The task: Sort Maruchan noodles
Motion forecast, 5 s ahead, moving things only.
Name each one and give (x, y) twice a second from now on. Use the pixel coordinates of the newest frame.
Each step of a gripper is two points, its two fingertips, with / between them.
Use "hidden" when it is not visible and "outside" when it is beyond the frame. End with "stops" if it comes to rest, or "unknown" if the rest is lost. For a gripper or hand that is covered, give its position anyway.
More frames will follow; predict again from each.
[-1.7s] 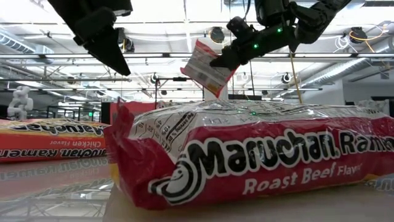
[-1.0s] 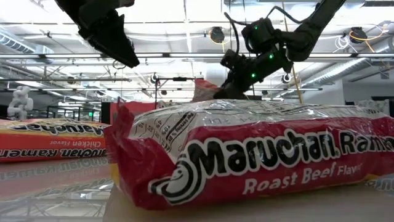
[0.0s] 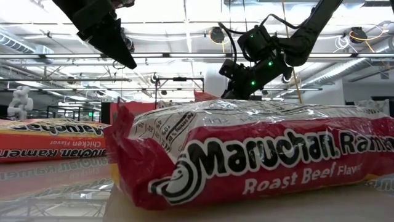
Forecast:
dark red roast beef ramen packet: (246, 152) (246, 152) (246, 152) (246, 152) (246, 152) (246, 152) (246, 152) (246, 153) (244, 155) (242, 155) (239, 156)
robot's left gripper: (134, 67)/(136, 68) (134, 68)/(135, 68) (134, 67)/(135, 68) (127, 73)/(121, 70) (124, 71)/(119, 66) (131, 58)/(127, 47) (137, 54)/(133, 45) (153, 51)/(153, 41) (148, 48)/(147, 37) (144, 50)/(141, 39) (141, 50)/(136, 40)
robot's right gripper: (216, 108)/(218, 103) (219, 94)/(221, 92) (215, 87)/(217, 87) (216, 88)/(217, 89) (242, 46)/(241, 51) (314, 37)/(309, 47) outside outside outside/(368, 151) (357, 142)/(340, 134) (334, 164)/(322, 159)

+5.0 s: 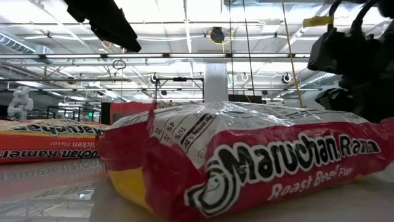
dark red roast beef ramen packet: (239, 156) (234, 155) (230, 155) stops
blue and white ramen packet: hidden hidden (222, 84) (217, 44) (216, 28) (217, 30) (217, 28) (215, 29) (210, 36) (194, 51) (163, 70)
robot's left gripper: (141, 50)/(136, 40) (144, 57)/(141, 51) (149, 57)/(145, 55) (166, 59)/(169, 59) (190, 44)/(196, 40) (187, 53)/(195, 47) (197, 39)/(203, 24) (204, 48)/(213, 39) (205, 44)/(209, 41) (194, 57)/(197, 58) (157, 72)/(160, 78)
robot's right gripper: (334, 164)/(322, 159) (273, 140)/(271, 139) (231, 55)/(231, 55) (228, 16)/(228, 16) (226, 15)/(226, 15) (223, 17)/(223, 17) (223, 14)/(223, 14) (222, 11)/(222, 11) (222, 17)/(222, 17) (223, 20)/(224, 19) (229, 19)/(232, 18)

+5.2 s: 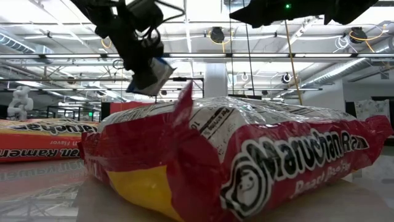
blue and white ramen packet: (150, 76) (142, 84) (135, 91) hidden hidden hidden hidden hidden hidden hidden hidden
robot's left gripper: (146, 79)/(149, 84) (130, 91)/(134, 97) (131, 93)/(135, 98) (133, 95)/(139, 103) (133, 105)/(137, 111) (142, 97)/(147, 103) (160, 96)/(163, 97) (154, 116)/(156, 118) (146, 99)/(148, 100) (148, 89)/(149, 89) (132, 86)/(133, 84)
robot's right gripper: (231, 15)/(234, 15) (231, 15)/(234, 14) (231, 15)/(234, 14) (231, 15)/(233, 14) (231, 15)/(233, 14) (231, 15)/(233, 14) (231, 16)/(233, 15) (230, 19)/(233, 18) (226, 21)/(228, 22) (215, 38)/(213, 42) (181, 74)/(180, 79)

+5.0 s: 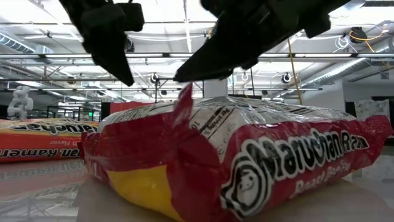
dark red roast beef ramen packet: (230, 155) (230, 155) (215, 145) (216, 148) (218, 151) stops
orange chicken ramen packet: (54, 140) (54, 140) (54, 140) (52, 139) (50, 139) (55, 129) (115, 92) (142, 58) (151, 55) (156, 53) (160, 51)
robot's left gripper: (132, 86)/(133, 84) (99, 71)/(98, 67) (70, 47)/(68, 41) (51, 38)/(46, 30) (81, 51)/(79, 46) (100, 65)/(98, 62) (118, 66)/(117, 63) (135, 28)/(133, 19) (138, 16)/(130, 2) (154, 37)/(148, 25) (163, 52)/(162, 45)
robot's right gripper: (181, 74)/(180, 79) (137, 136)/(142, 137) (128, 156)/(138, 153) (125, 142)/(135, 140) (110, 146)/(113, 146) (115, 122)/(115, 123) (145, 56)/(144, 56) (167, 22)/(167, 22) (166, 20)/(166, 20) (166, 24)/(166, 24) (165, 19)/(165, 19)

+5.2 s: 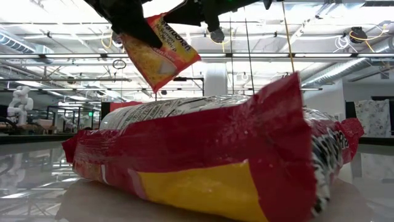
orange chicken ramen packet: (159, 52) (157, 47) (155, 32) (156, 19) (155, 9) (156, 3) (158, 6) (159, 17) (171, 47) (178, 59) (181, 59)
robot's left gripper: (162, 53)/(161, 48) (161, 51)/(160, 48) (158, 31)/(157, 26) (161, 22)/(160, 17) (162, 8)/outside outside outside outside (140, 6)/outside (134, 22)/(133, 17) (130, 25)/(129, 18)
robot's right gripper: (165, 19)/(165, 19) (169, 12)/(169, 12) (188, 2)/(192, 12) (182, 7)/(187, 28) (176, 16)/(179, 32) (175, 0)/(176, 9) (176, 1)/(176, 10) (178, 22)/(179, 29) (189, 58)/(191, 61) (192, 61)/(195, 66) (194, 64)/(197, 67)

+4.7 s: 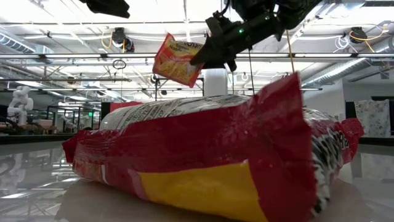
orange chicken ramen packet: (180, 60) (182, 57) (187, 64) (192, 70) (201, 75) (214, 80) (219, 86) (211, 94) (208, 99) hidden hidden
robot's left gripper: (130, 17)/(129, 10) (132, 31)/(130, 25) (126, 33)/(125, 27) (127, 27)/(126, 19) (128, 31)/(125, 24) (132, 22)/(130, 14) (133, 19)/(132, 12) (133, 20)/(133, 13) (133, 20)/(133, 13) (133, 21)/(132, 14) (132, 23)/(131, 16)
robot's right gripper: (193, 63)/(196, 67) (193, 61)/(197, 64) (196, 63)/(200, 68) (200, 72)/(204, 77) (207, 79)/(212, 83) (221, 87)/(225, 91) (221, 89)/(226, 94) (214, 96)/(219, 102) (208, 100)/(214, 105) (209, 105)/(217, 112) (212, 103)/(221, 109)

